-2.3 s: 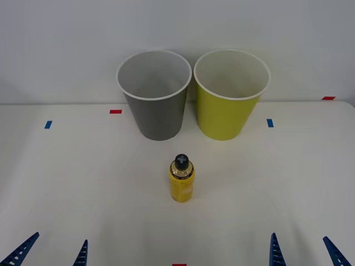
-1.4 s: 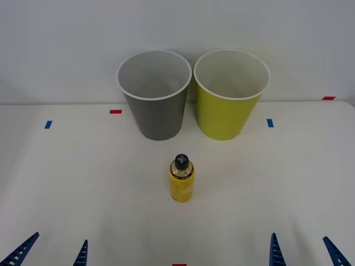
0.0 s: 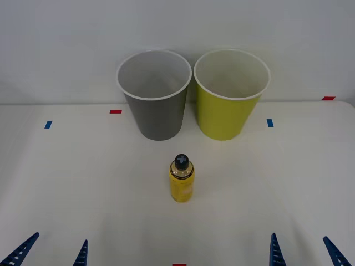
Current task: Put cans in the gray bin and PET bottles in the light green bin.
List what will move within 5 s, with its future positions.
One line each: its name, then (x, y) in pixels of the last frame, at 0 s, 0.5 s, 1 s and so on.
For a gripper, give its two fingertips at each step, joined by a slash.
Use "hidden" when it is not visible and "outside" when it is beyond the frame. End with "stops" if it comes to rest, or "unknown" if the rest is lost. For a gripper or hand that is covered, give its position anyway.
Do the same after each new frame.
robot's left gripper: (84, 243)/(39, 235) (84, 243)/(39, 235) (84, 243)/(39, 235) (86, 246)/(42, 238) (103, 235)/(63, 222) (128, 219)/(93, 201) (152, 208)/(121, 185) (173, 204)/(144, 179) (183, 196)/(154, 171) (196, 189)/(167, 164) (205, 182)/(176, 158)

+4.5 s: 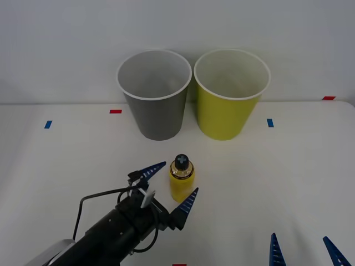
yellow PET bottle with black cap: (181, 178) (181, 178) (181, 177) (180, 173) (180, 168) (161, 135) (143, 102) (145, 67) (187, 31) (231, 17) (245, 24)
robot's left gripper: (195, 190)/(166, 165) (205, 182)/(175, 158) (200, 173)/(186, 162) (197, 171)/(190, 166) (190, 164)/(183, 158) (166, 149)/(159, 142) (145, 116)/(137, 110) (155, 49)/(145, 42) (206, 1)/outside (251, 3)/outside (263, 12)/(254, 9)

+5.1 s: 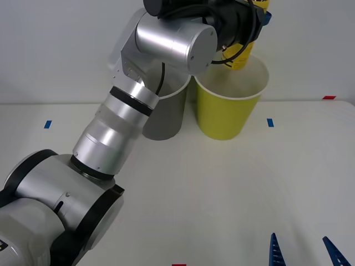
yellow PET bottle with black cap: (247, 25) (246, 29) (224, 95) (220, 103) (218, 106) stops
robot's left gripper: (262, 13)/(254, 9) (266, 15)/(249, 7) (289, 15)/outside (228, 17)/outside (154, 68)/(112, 45) (131, 130)/(92, 108) (121, 151)/(82, 134) (118, 153)/(76, 141) (115, 191)/(75, 181) (98, 225)/(54, 217) (89, 238)/(43, 232)

